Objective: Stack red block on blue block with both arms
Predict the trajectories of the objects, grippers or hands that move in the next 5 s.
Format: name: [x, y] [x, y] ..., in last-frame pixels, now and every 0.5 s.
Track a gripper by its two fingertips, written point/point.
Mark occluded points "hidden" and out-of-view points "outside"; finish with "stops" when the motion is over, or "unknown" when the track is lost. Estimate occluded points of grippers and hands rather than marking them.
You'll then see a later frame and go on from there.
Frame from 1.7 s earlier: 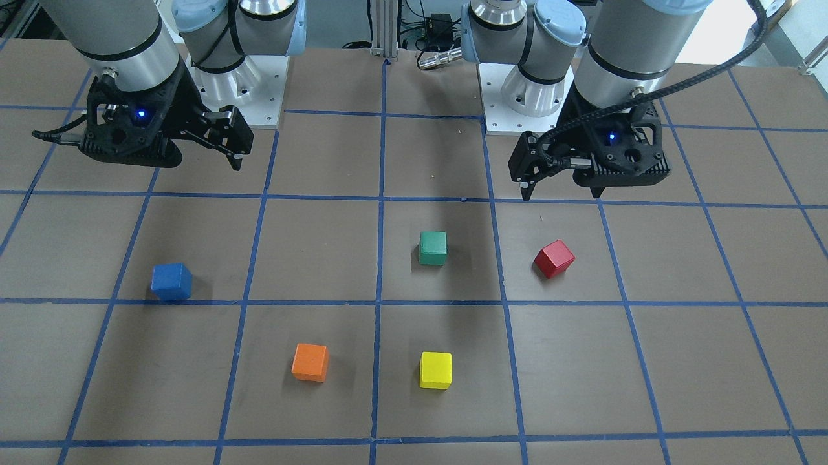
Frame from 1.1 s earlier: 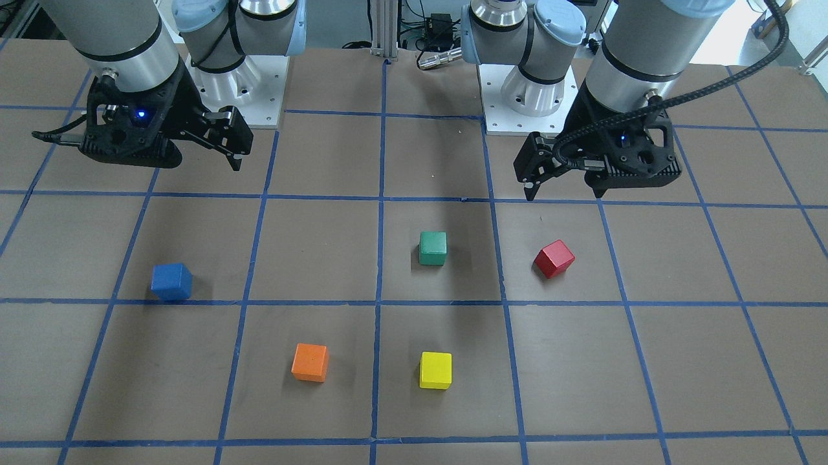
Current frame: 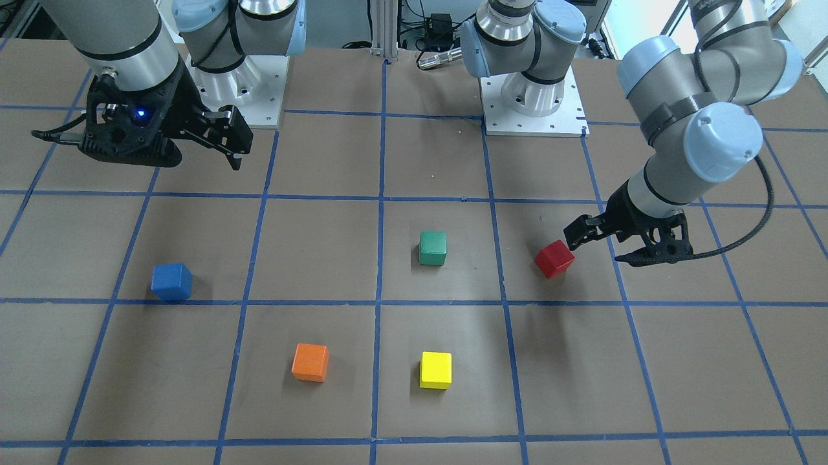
red block: [554, 258] [554, 258] [554, 258] [517, 263] [446, 271] [373, 277] [376, 290] [378, 298] stops
robot's left gripper: [616, 237]/[572, 245] [587, 247]/[549, 257] [572, 250]/[538, 259] [561, 263]/[537, 268] [478, 272]/[449, 271] [393, 275]/[363, 273] [387, 291]/[359, 288] [405, 297]/[360, 295] [472, 286]/[416, 284] [575, 221]/[512, 219] [608, 191]/[544, 191]
robot's right gripper: [237, 166]/[171, 161] [237, 166]/[171, 161] [237, 166]/[171, 161] [237, 166]/[172, 161] [239, 166]/[174, 162] [237, 170]/[171, 165] [236, 171]/[171, 166] [236, 171]/[170, 166] [237, 174]/[171, 169] [240, 177]/[176, 172] [255, 200]/[192, 196]

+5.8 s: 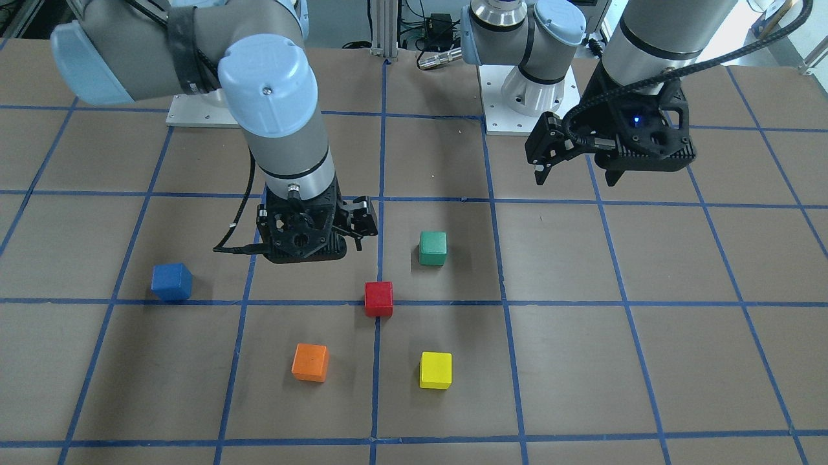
red block: [378, 298] [378, 298] [378, 298] [378, 298] [378, 299] [378, 302] [370, 303] [327, 297] [285, 292] [236, 293] [187, 295]
robot's right gripper: [356, 245]/[297, 250] [389, 276]/[336, 279] [397, 288]/[347, 291] [401, 292]/[354, 296] [405, 297]/[358, 301] [399, 304]/[368, 307] [396, 303]/[368, 306] [364, 303]/[334, 303] [303, 302]/[272, 301] [241, 306]/[209, 305] [190, 306]/[157, 307]

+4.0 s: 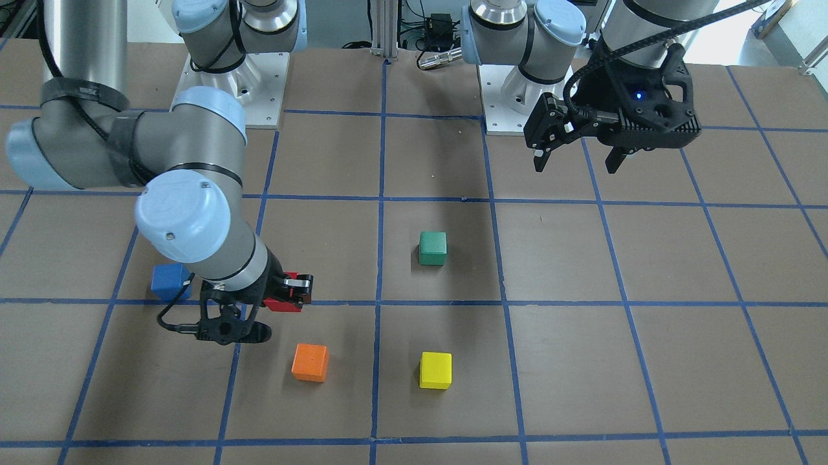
red block: [283, 292] [234, 293] [185, 295] [146, 291] [142, 272] [142, 266] [146, 269] [150, 272] [154, 272] stops
robot's right gripper: [301, 302]/[270, 301] [239, 306]/[207, 306] [189, 306]/[156, 308] [160, 302]/[127, 306] [154, 282]/[121, 286] [164, 272]/[132, 276] [163, 281]/[131, 285] [169, 279]/[137, 283] [172, 277]/[141, 281] stops

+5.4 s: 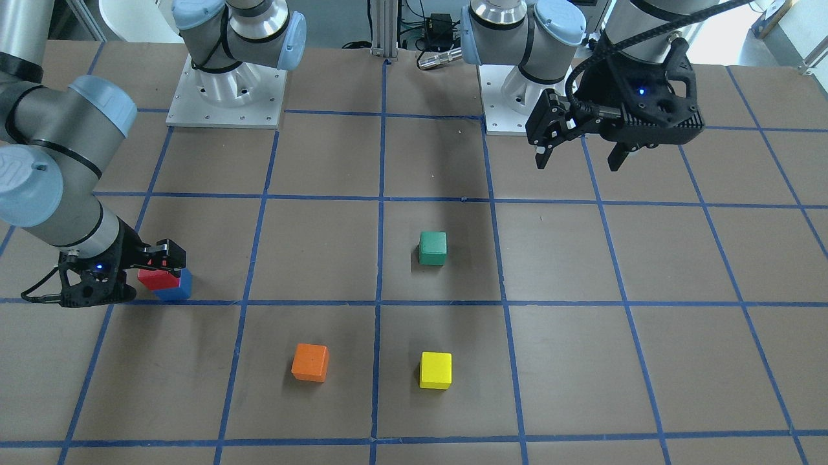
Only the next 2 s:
robot's right gripper: [177, 274]/[131, 280] [156, 257]/[97, 263] [158, 228]/[93, 230] [227, 218]/[162, 220] [245, 206]/[180, 207]

